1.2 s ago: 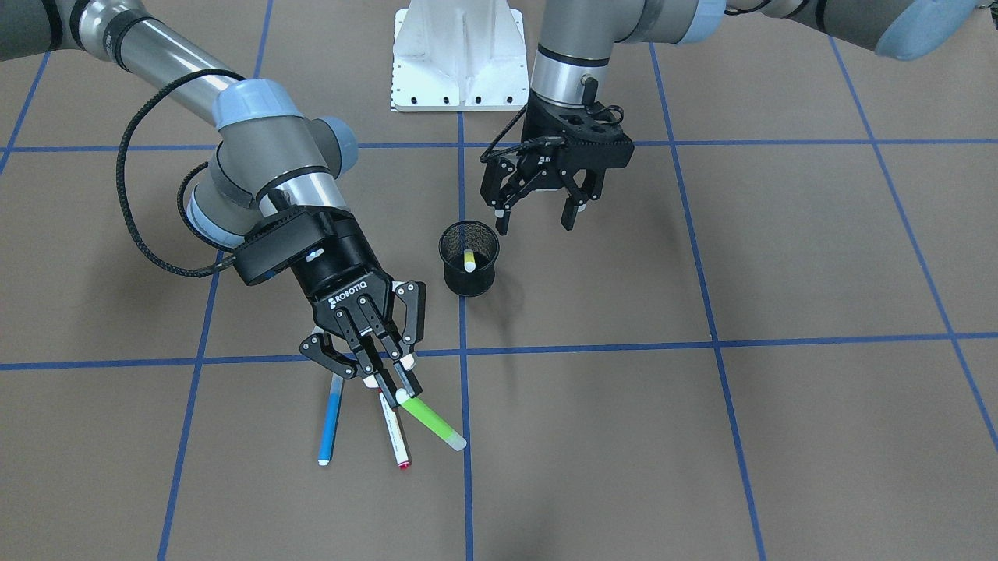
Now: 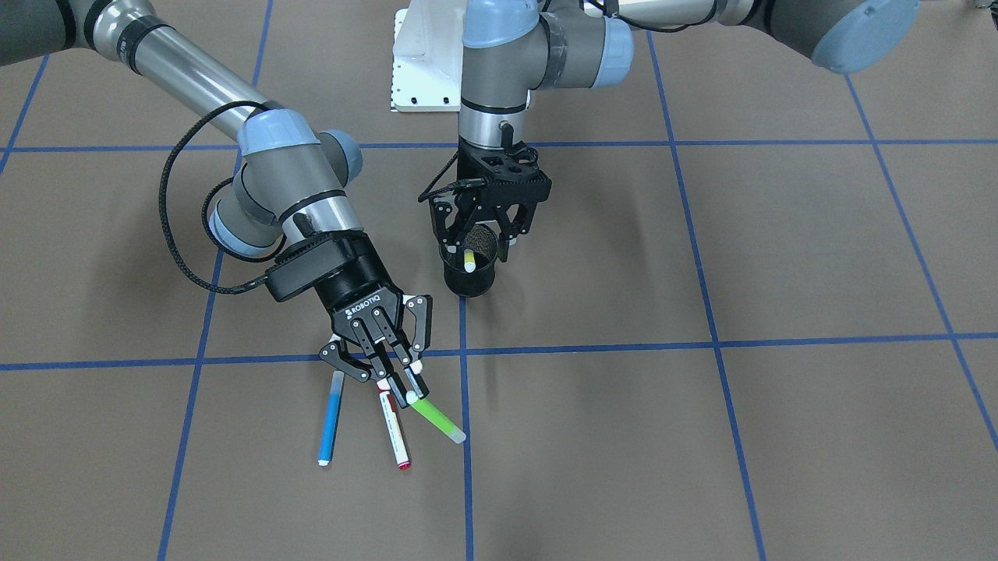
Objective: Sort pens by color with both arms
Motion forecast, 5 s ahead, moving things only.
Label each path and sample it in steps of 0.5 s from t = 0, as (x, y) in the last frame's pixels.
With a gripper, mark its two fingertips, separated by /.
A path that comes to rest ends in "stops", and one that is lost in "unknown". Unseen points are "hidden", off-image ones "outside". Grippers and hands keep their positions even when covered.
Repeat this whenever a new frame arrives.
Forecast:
green marker: (434, 416) (428, 400) (421, 393) stops
yellow marker: (469, 262) (469, 262) (469, 262) (469, 262) (469, 245) (469, 234) (466, 275) (463, 316) (460, 355) (459, 372) (458, 391)
robot's left gripper: (500, 261)/(457, 266) (489, 271)/(457, 275) (485, 267)/(456, 271) (478, 269)/(463, 271) (475, 268)/(464, 269) (476, 229)/(463, 230) (481, 211)/(467, 211) (479, 292)/(464, 294) (475, 363)/(461, 365) (470, 392)/(456, 396) (465, 381)/(446, 385)
robot's right gripper: (423, 402)/(410, 409) (442, 393)/(414, 408) (448, 379)/(387, 414) (393, 415)/(328, 448) (270, 483)/(194, 500) (217, 432)/(141, 426) (173, 341)/(92, 331) (116, 311)/(36, 311) (29, 303)/outside outside outside

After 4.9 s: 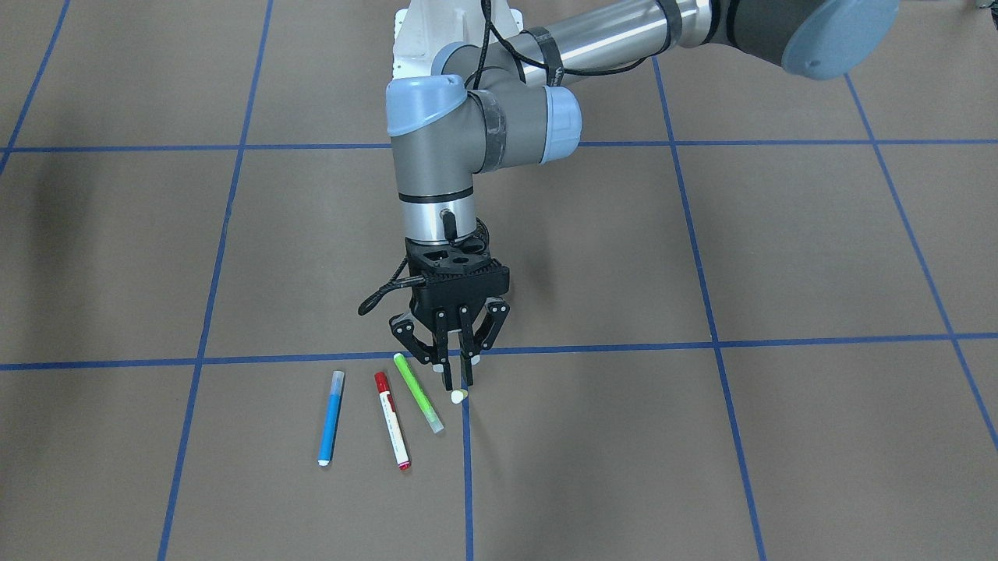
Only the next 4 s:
yellow marker: (458, 386) (454, 412) (449, 437) (446, 455) stops
robot's left gripper: (465, 384)/(449, 388) (483, 355)/(420, 366) (548, 292)/(471, 299) (668, 220)/(589, 225) (811, 201)/(733, 197) (914, 216)/(836, 212) (967, 239)/(892, 237) outside/(989, 284) outside

